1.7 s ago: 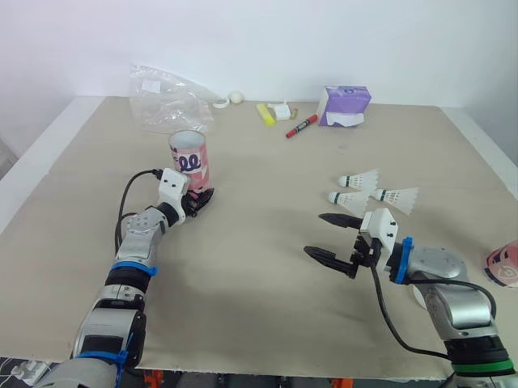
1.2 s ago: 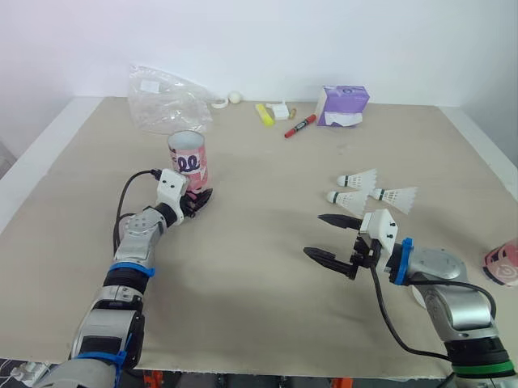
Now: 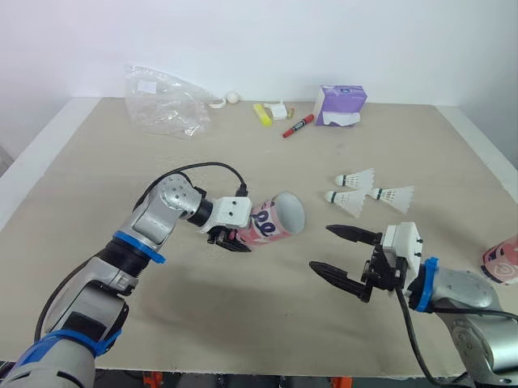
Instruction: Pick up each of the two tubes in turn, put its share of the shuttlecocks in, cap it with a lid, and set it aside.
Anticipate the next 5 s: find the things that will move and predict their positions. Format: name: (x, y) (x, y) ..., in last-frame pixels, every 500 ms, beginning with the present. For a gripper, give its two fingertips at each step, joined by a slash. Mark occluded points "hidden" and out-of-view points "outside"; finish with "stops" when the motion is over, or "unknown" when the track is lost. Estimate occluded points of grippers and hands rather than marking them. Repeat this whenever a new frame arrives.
pink shuttlecock tube: (270, 221) (273, 223) (277, 225) (278, 226) (278, 224) stops
white shuttlecock: (350, 201) (350, 201) (350, 201) (347, 199) (347, 185) (332, 192) hidden hidden hidden hidden hidden
white shuttlecock: (397, 198) (397, 198) (397, 198) (397, 198) (397, 198) (397, 198) (397, 198) (397, 198) (398, 198) (399, 198) (369, 202)
right gripper: (309, 264)/(325, 227) (325, 239)/(347, 213) (342, 214)/(369, 199) (341, 204)/(360, 197) (342, 197)/(351, 191) (330, 210)/(339, 202) (341, 216)/(358, 208) (374, 209)/(400, 201) (393, 204)/(420, 197) (391, 201)/(406, 198) (365, 211)/(377, 205)

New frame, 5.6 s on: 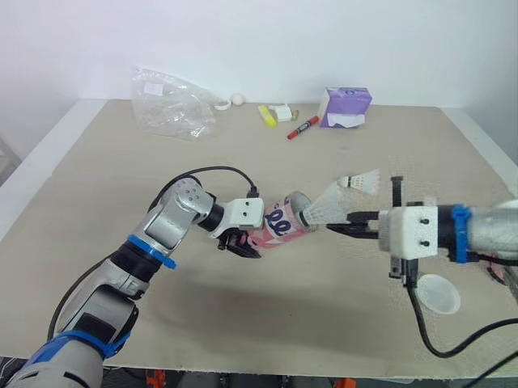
white shuttlecock: (360, 181) (360, 181) (360, 181) (360, 181) (360, 181) (359, 172) (357, 158) (331, 180) (310, 205) (301, 216) hidden
right gripper: (326, 226)/(339, 217) (313, 236)/(316, 197) (349, 204)/(370, 182) (357, 191)/(386, 183) (346, 189)/(365, 183) (343, 182)/(356, 175) (342, 176)/(356, 166) (318, 201)/(333, 188) (310, 225)/(315, 196) (320, 224)/(321, 189) (300, 219)/(301, 203)

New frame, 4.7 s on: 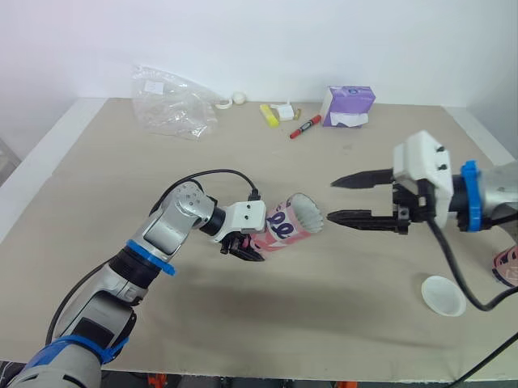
pink shuttlecock tube: (285, 225) (285, 225) (282, 225) (285, 226) (286, 226) (284, 226) (285, 227) (286, 228) (292, 230) (308, 235) (318, 242)
white shuttlecock: (300, 217) hidden hidden hidden hidden hidden hidden hidden hidden (315, 225) (324, 233)
white plastic lid: (442, 296) (442, 296) (442, 296) (442, 296) (442, 296) (442, 296) (444, 298) (446, 301) (449, 306) (451, 307) (448, 303)
left gripper: (265, 260)/(267, 232) (266, 260)/(267, 232) (263, 259)/(265, 231) (266, 261)/(267, 233) (267, 261)/(268, 233) (265, 261)/(267, 233) (266, 262)/(267, 234) (267, 263)/(269, 235) (279, 267)/(277, 238) (304, 275)/(296, 244) (317, 281)/(309, 249)
right gripper: (327, 217)/(330, 184) (282, 221)/(281, 215) (263, 232)/(262, 227) (277, 226)/(275, 220) (275, 227)/(274, 222) (269, 230)/(268, 224) (279, 227)/(278, 222) (293, 224)/(293, 219) (328, 219)/(328, 214) (381, 231)/(381, 227) (413, 263)/(418, 251)

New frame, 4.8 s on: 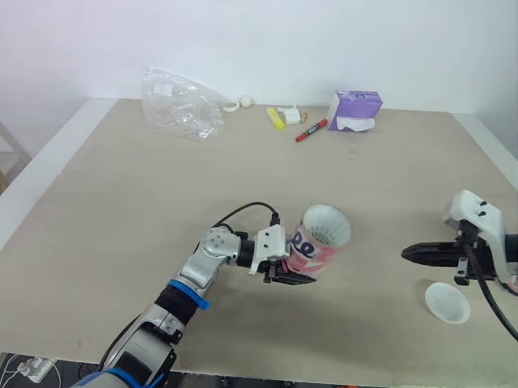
white plastic lid: (448, 303) (448, 303) (447, 303) (447, 303) (435, 293) (378, 248) (340, 221) (329, 221) (325, 220) (323, 218) (320, 216)
right gripper: (401, 255)/(402, 251) (430, 274)/(442, 250) (441, 285)/(454, 259) (440, 291)/(448, 273) (428, 285)/(432, 275) (370, 233)/(372, 224) (331, 203)/(332, 195) (319, 206)/(320, 198) (317, 207)/(316, 194) (320, 207)/(317, 188) (315, 211)/(314, 198)

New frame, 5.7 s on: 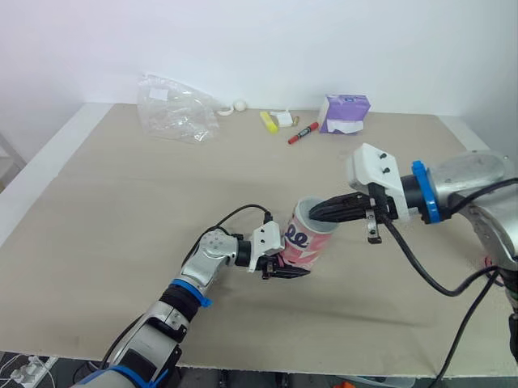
pink shuttlecock tube: (308, 234) (306, 234) (304, 234) (302, 234) (306, 236) (304, 237) (301, 237) (296, 234) (282, 231) stops
white plastic lid: (316, 214) (314, 214) (312, 215) (309, 215) (314, 219) (314, 220) (312, 220) (305, 217) (283, 209) stops
left gripper: (311, 272)/(301, 241) (309, 271)/(299, 241) (307, 271)/(297, 240) (305, 270)/(295, 240) (309, 273)/(299, 242) (295, 273)/(289, 238) (278, 271)/(275, 231) (264, 274)/(262, 232) (256, 273)/(251, 232) (251, 276)/(245, 235) (250, 276)/(244, 236)
right gripper: (309, 217)/(309, 212) (304, 216)/(304, 211) (298, 215)/(298, 210) (292, 214)/(293, 209) (348, 218)/(349, 213) (333, 238)/(341, 225) (300, 262)/(317, 237) (276, 264)/(298, 236) (258, 260)/(284, 234) stops

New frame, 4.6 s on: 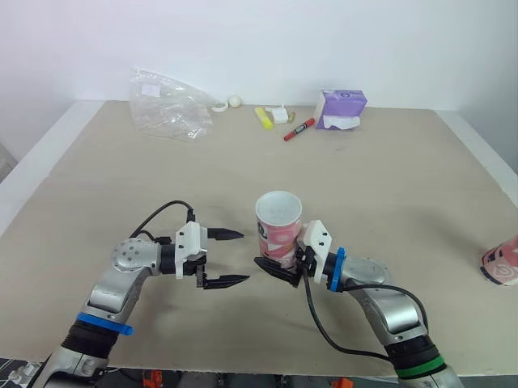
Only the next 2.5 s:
pink shuttlecock tube: (278, 230) (281, 228) (343, 220) (465, 218) (465, 215) (464, 228)
white plastic lid: (278, 208) (281, 206) (352, 200) (490, 200) (490, 194) (495, 207)
left gripper: (250, 276)/(244, 236) (250, 276)/(244, 236) (255, 275)/(249, 235) (263, 271)/(256, 231) (265, 270)/(257, 230) (265, 276)/(258, 236)
right gripper: (254, 259)/(280, 234) (257, 255)/(282, 234) (310, 242)/(340, 228) (413, 228)/(450, 227) (411, 226)/(449, 225) (418, 242)/(456, 240)

